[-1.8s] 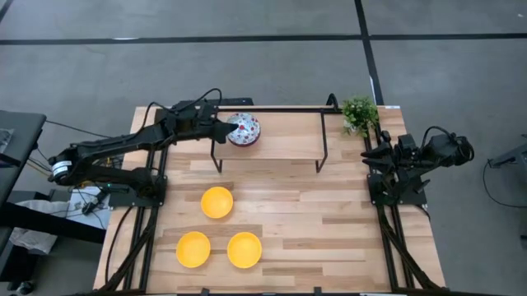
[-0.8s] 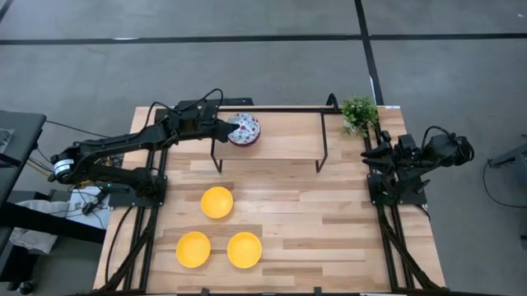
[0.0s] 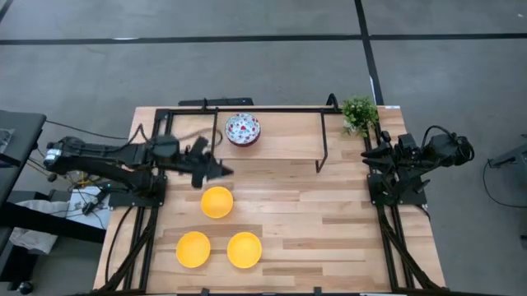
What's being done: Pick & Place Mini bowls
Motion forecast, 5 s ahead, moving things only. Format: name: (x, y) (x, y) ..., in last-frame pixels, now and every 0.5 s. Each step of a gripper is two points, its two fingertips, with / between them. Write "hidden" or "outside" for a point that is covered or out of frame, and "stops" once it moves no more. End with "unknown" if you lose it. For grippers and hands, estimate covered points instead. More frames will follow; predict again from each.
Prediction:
yellow mini bowl: (193, 249) (193, 249) (193, 249) (193, 249) (193, 250) (194, 250) (194, 251) (192, 254) (213, 225) (258, 165) (292, 119)
robot's left gripper: (233, 173)/(233, 173) (209, 229)/(209, 229) (192, 249)/(192, 249) (184, 240)/(185, 240) (181, 240)/(187, 243) (178, 242)/(185, 245) (181, 243)/(185, 246) (181, 246)/(181, 246) (203, 223)/(203, 223) (253, 154)/(253, 154) (282, 108)/(282, 108)
robot's right gripper: (362, 161)/(361, 156) (363, 160)/(361, 155) (362, 160)/(361, 155) (362, 161)/(361, 156) (362, 161)/(361, 156) (362, 161)/(361, 156) (362, 161)/(361, 156) (363, 160)/(361, 155) (366, 155)/(364, 151) (369, 144)/(367, 139) (343, 143)/(345, 136)

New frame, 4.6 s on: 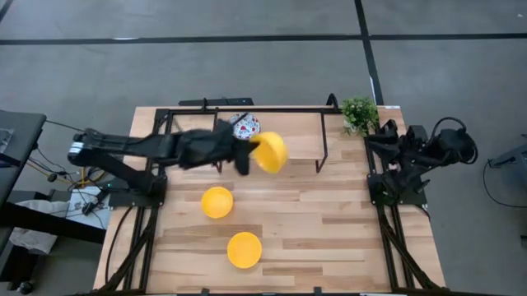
yellow mini bowl: (268, 152) (294, 115) (294, 104) (295, 99) (298, 105) (301, 110) (301, 109) (294, 115) (297, 113) (295, 103) (293, 129)
robot's left gripper: (260, 143)/(260, 143) (282, 100)/(282, 100) (280, 84)/(280, 84) (284, 85)/(284, 85) (288, 92)/(288, 92) (290, 96)/(290, 96) (290, 98)/(290, 98) (287, 97)/(289, 100) (257, 82)/(263, 93) (220, 104)/(224, 114) (220, 129)/(222, 139)
robot's right gripper: (367, 143)/(366, 138) (340, 138)/(342, 132) (324, 121)/(329, 116) (303, 121)/(311, 115) (302, 122)/(311, 115) (307, 118)/(314, 114) (313, 112)/(314, 112) (314, 110)/(314, 110) (315, 107)/(315, 107) (321, 91)/(321, 91) (297, 121)/(297, 121)

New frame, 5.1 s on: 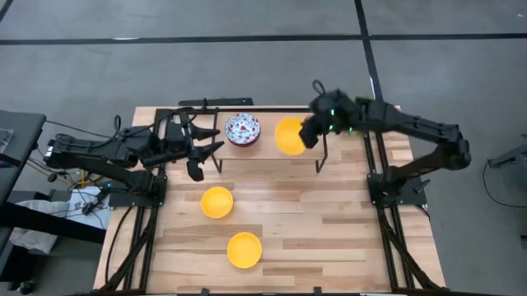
robot's left gripper: (222, 131)/(224, 141) (223, 133)/(225, 143) (223, 134)/(225, 144) (223, 134)/(226, 144) (223, 134)/(225, 144) (223, 134)/(225, 144) (223, 134)/(225, 144) (228, 162)/(227, 172) (205, 195)/(210, 201) (201, 196)/(207, 201) (193, 203)/(200, 206)
robot's right gripper: (301, 124)/(301, 124) (308, 117)/(308, 117) (301, 117)/(301, 117) (299, 119)/(299, 119) (298, 120)/(298, 120) (297, 121)/(299, 120) (303, 122)/(306, 119) (323, 116)/(325, 112) (350, 114)/(352, 110) (342, 131)/(343, 127) (345, 146)/(345, 141)

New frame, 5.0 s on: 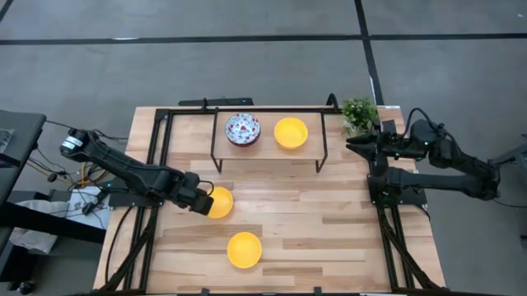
yellow mini bowl: (217, 202) (217, 202) (218, 204) (218, 211) (229, 200) (246, 173) (269, 127) (279, 97) (278, 88) (280, 89) (284, 95)
robot's left gripper: (193, 203)/(200, 206) (201, 202)/(208, 204) (204, 203)/(207, 204) (206, 207)/(207, 207) (219, 197)/(219, 197) (234, 166)/(234, 166) (252, 118)/(252, 118) (262, 88)/(262, 88) (261, 81)/(261, 81) (263, 81)/(264, 81) (268, 87)/(268, 87)
robot's right gripper: (345, 146)/(345, 141) (344, 146)/(344, 142) (344, 146)/(344, 142) (344, 146)/(344, 142) (343, 145)/(343, 141) (331, 143)/(331, 139) (328, 134)/(327, 129) (317, 122)/(319, 116) (305, 113)/(310, 106) (293, 110)/(303, 101) (298, 104)/(307, 97)

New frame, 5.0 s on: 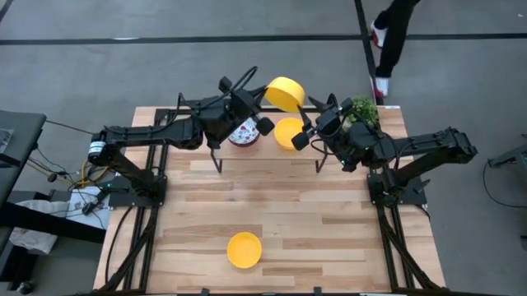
yellow mini bowl: (284, 95) (287, 96) (290, 98) (289, 105) (292, 111) (292, 117) (292, 123) stops
robot's left gripper: (268, 87)/(268, 87) (270, 92)/(270, 92) (273, 95)/(275, 97) (262, 89)/(270, 99) (228, 103)/(236, 114) (222, 138)/(228, 147) (223, 142)/(229, 152) stops
robot's right gripper: (298, 104)/(307, 97) (303, 100)/(306, 98) (308, 98)/(308, 98) (306, 99)/(306, 99) (306, 100)/(306, 100) (299, 101)/(299, 101) (298, 112)/(298, 112) (299, 119)/(299, 119) stops

